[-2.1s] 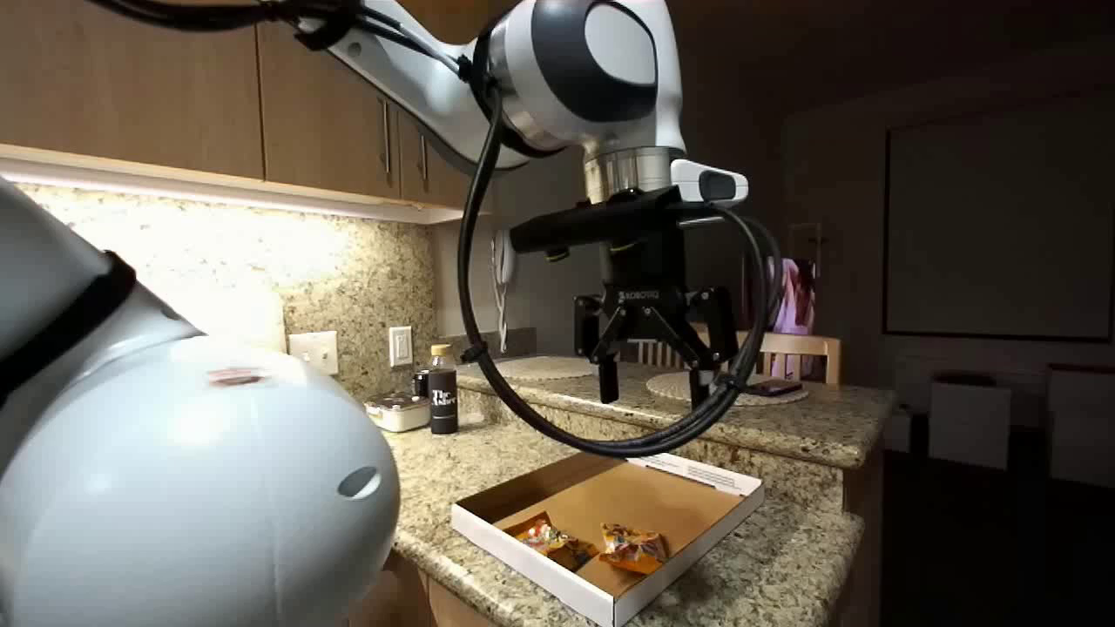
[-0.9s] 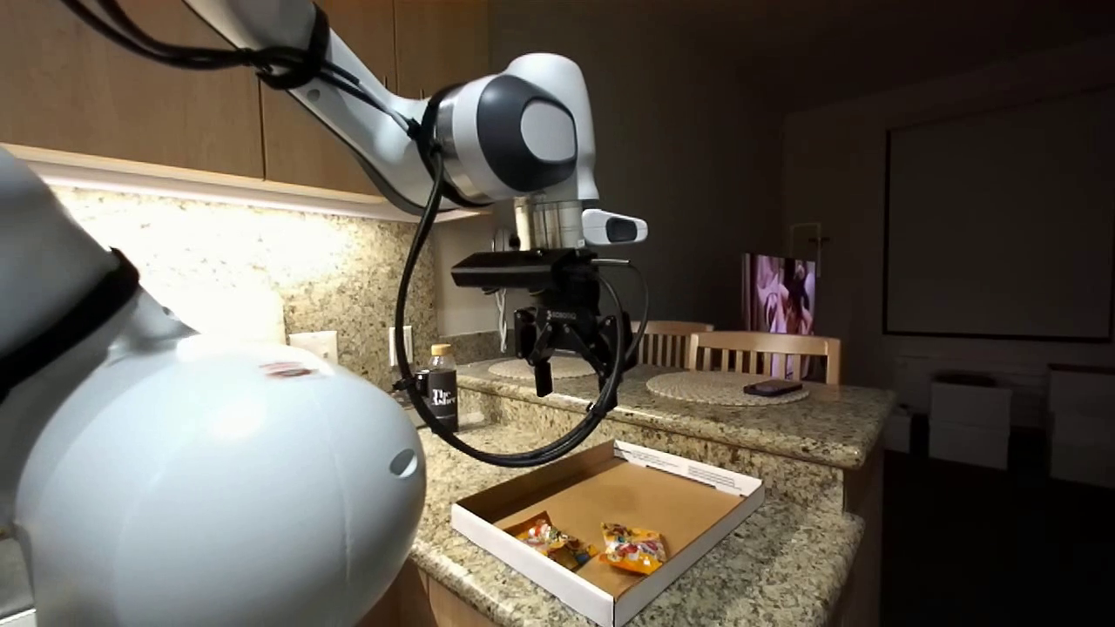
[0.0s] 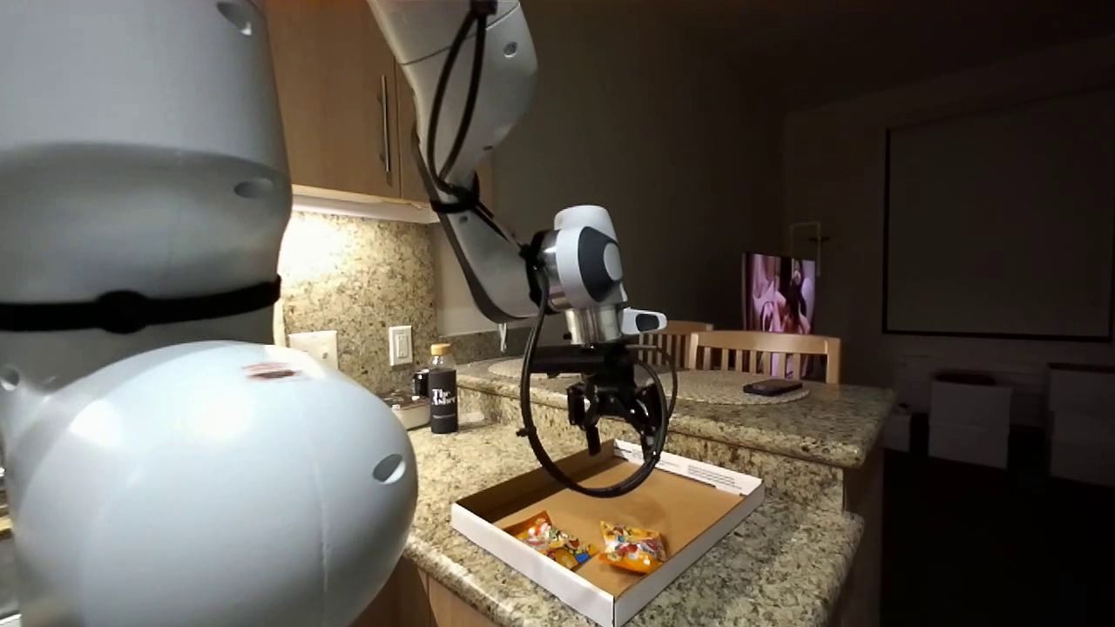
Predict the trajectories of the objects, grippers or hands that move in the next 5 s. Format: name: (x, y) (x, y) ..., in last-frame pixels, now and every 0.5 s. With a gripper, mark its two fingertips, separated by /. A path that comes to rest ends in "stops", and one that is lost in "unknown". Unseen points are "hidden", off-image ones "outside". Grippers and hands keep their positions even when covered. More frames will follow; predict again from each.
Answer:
shallow white cardboard box: (610, 521) (610, 521) (616, 522) (636, 528) (648, 533) stops
orange snack packet: (632, 549) (632, 549) (640, 551) (666, 553) (676, 556) (675, 558) (692, 567) stops
orange snack packet: (551, 543) (551, 543) (559, 545) (586, 552) (599, 559) stops
gripper: (649, 460)/(599, 454) (655, 517)/(602, 512) (634, 529)/(584, 525) (645, 535)/(617, 536) (651, 540)/(625, 541) (673, 541)/(629, 543) (664, 553)/(646, 554) (665, 552)/(661, 552) (666, 526)/(660, 526) (656, 481)/(648, 481) (678, 528)/(641, 534)

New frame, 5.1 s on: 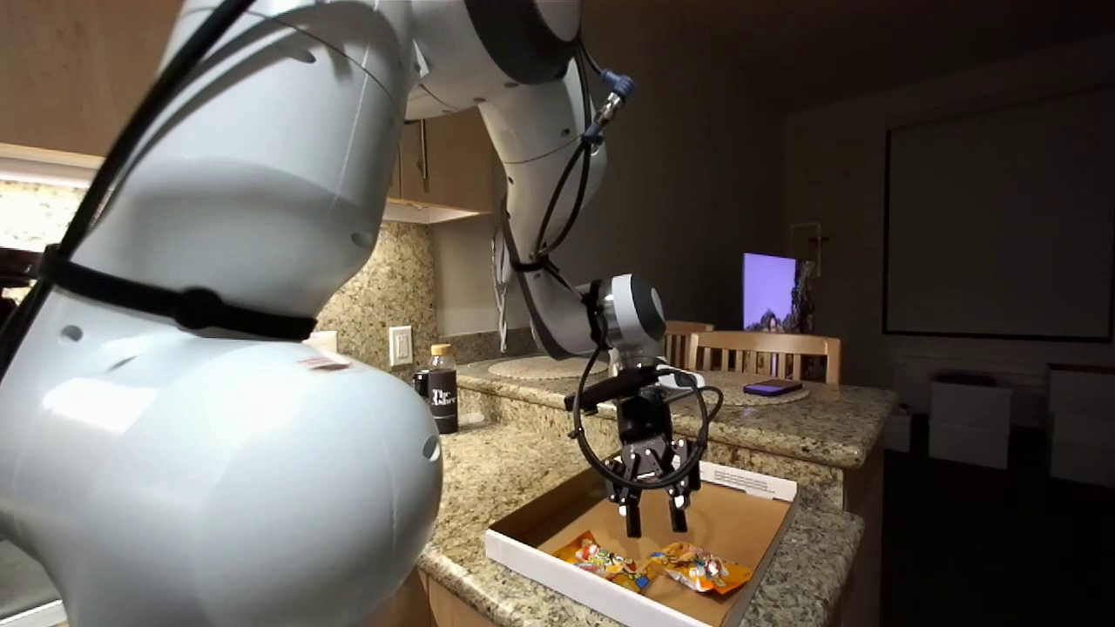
shallow white cardboard box: (652, 535) (653, 535) (659, 536) (659, 536) (662, 538) (669, 544) stops
orange snack packet: (700, 568) (702, 568) (707, 571) (711, 573) (720, 578) (741, 584) stops
orange snack packet: (603, 563) (604, 563) (610, 564) (611, 566) (618, 569) (631, 580) (636, 583) (636, 583) (636, 583) (636, 582) (645, 577)
gripper: (680, 531)/(640, 537) (700, 548)/(645, 558) (710, 551)/(654, 562) (722, 550)/(666, 562) (721, 558)/(678, 568) (708, 575)/(693, 579) (704, 575)/(701, 576) (676, 533)/(671, 534) (662, 503)/(656, 504) (712, 554)/(673, 568) (732, 550)/(672, 572)

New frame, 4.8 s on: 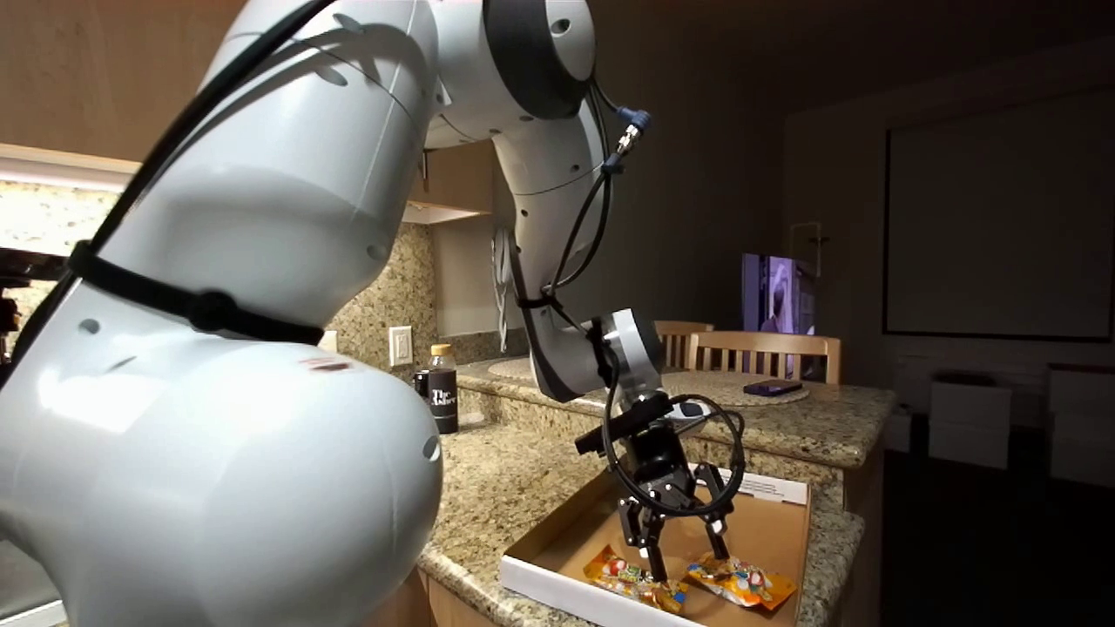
shallow white cardboard box: (672, 545) (672, 545) (680, 550) (693, 556) (702, 559) stops
orange snack packet: (742, 580) (742, 580) (758, 586) (778, 594) (788, 599) (779, 597) (771, 596) stops
orange snack packet: (636, 580) (659, 572) (679, 580) (697, 591) (705, 600) (698, 601) stops
gripper: (722, 559)/(668, 579) (747, 542)/(689, 566) (778, 553)/(718, 582) (783, 569)/(735, 595) (763, 590)/(745, 600) (732, 586)/(730, 587) (662, 541)/(659, 542) (669, 499)/(654, 500) (690, 501)/(657, 489) (675, 567)/(654, 531) (696, 535)/(686, 492)

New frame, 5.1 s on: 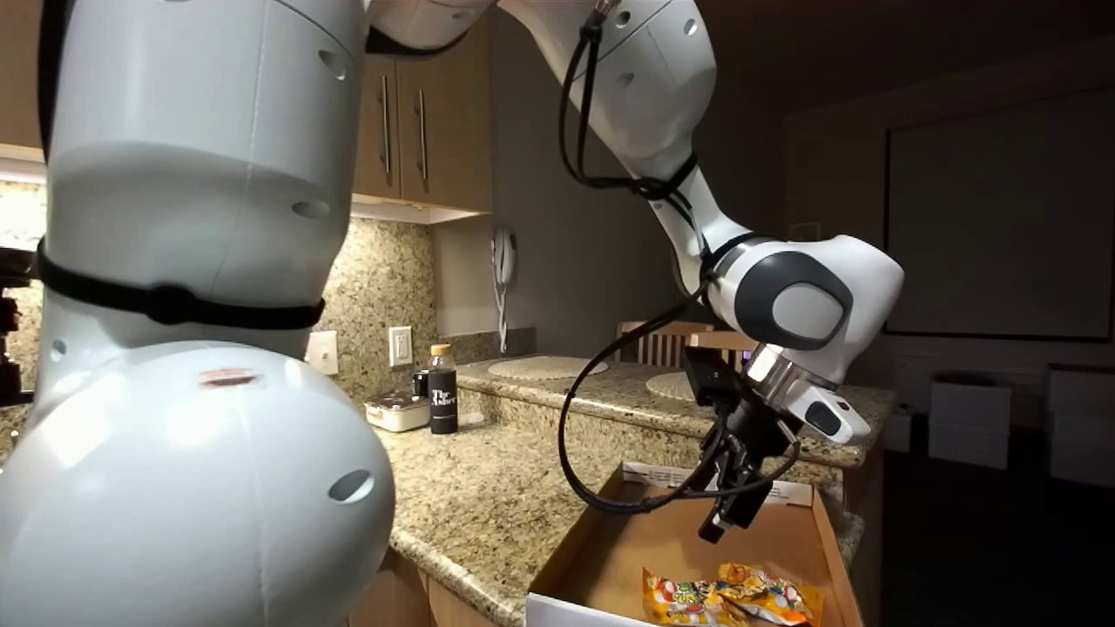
orange snack packet: (768, 596) (770, 598) (773, 603) (773, 601) (772, 603) (774, 603) (775, 603) (774, 605) (772, 602) (771, 593) (740, 560)
gripper: (704, 537)/(693, 493) (748, 565)/(742, 516) (743, 624)/(749, 573) (744, 618)/(751, 576) (734, 579)/(744, 532) (694, 617)/(704, 566) (713, 618)/(723, 569) (729, 606)/(736, 563) (740, 624)/(744, 589) (742, 608)/(743, 594) (726, 587)/(727, 582)

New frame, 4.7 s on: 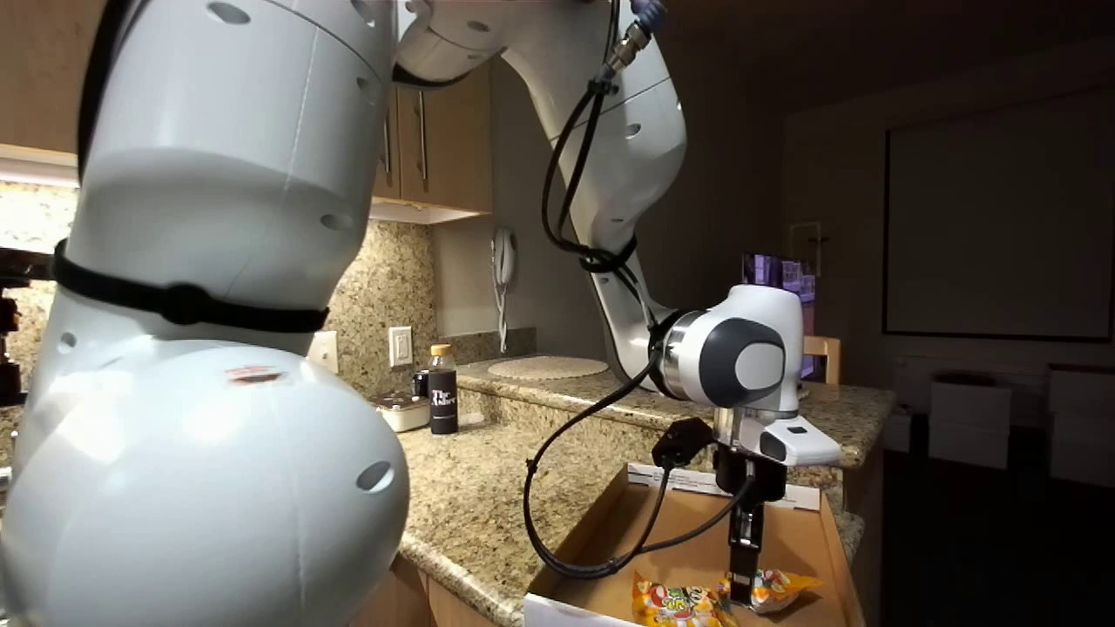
orange snack packet: (770, 590) (726, 545) (695, 425) (672, 292) (666, 458) (657, 468) stops
gripper: (741, 601)/(741, 593) (706, 566)/(706, 563) (676, 437)/(676, 437) (661, 282)/(660, 281) (694, 195)/(691, 183) (671, 293)/(667, 274) (630, 384)/(620, 364) (628, 434)/(609, 412) (629, 437)/(610, 414) (635, 449)/(618, 425) (632, 473)/(616, 449)

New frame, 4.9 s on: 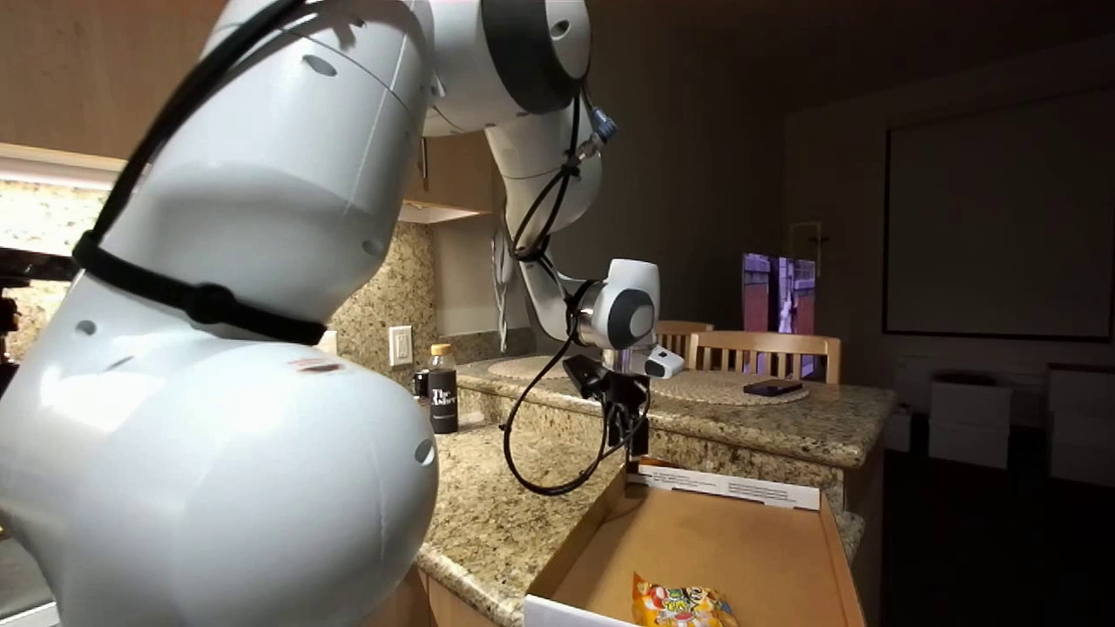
orange snack packet: (657, 468) (657, 468) (657, 468) (657, 468) (655, 465) (652, 459) (647, 455) (637, 454) (620, 430) (622, 374) (655, 367)
gripper: (631, 471)/(615, 447) (653, 465)/(639, 441) (657, 480)/(644, 455) (643, 473)/(635, 457) (641, 470)/(638, 464) (635, 467)/(633, 462) (632, 458)/(629, 451) (630, 458)/(629, 458) (609, 425)/(609, 424) (607, 352)/(607, 352) (662, 344)/(662, 342)

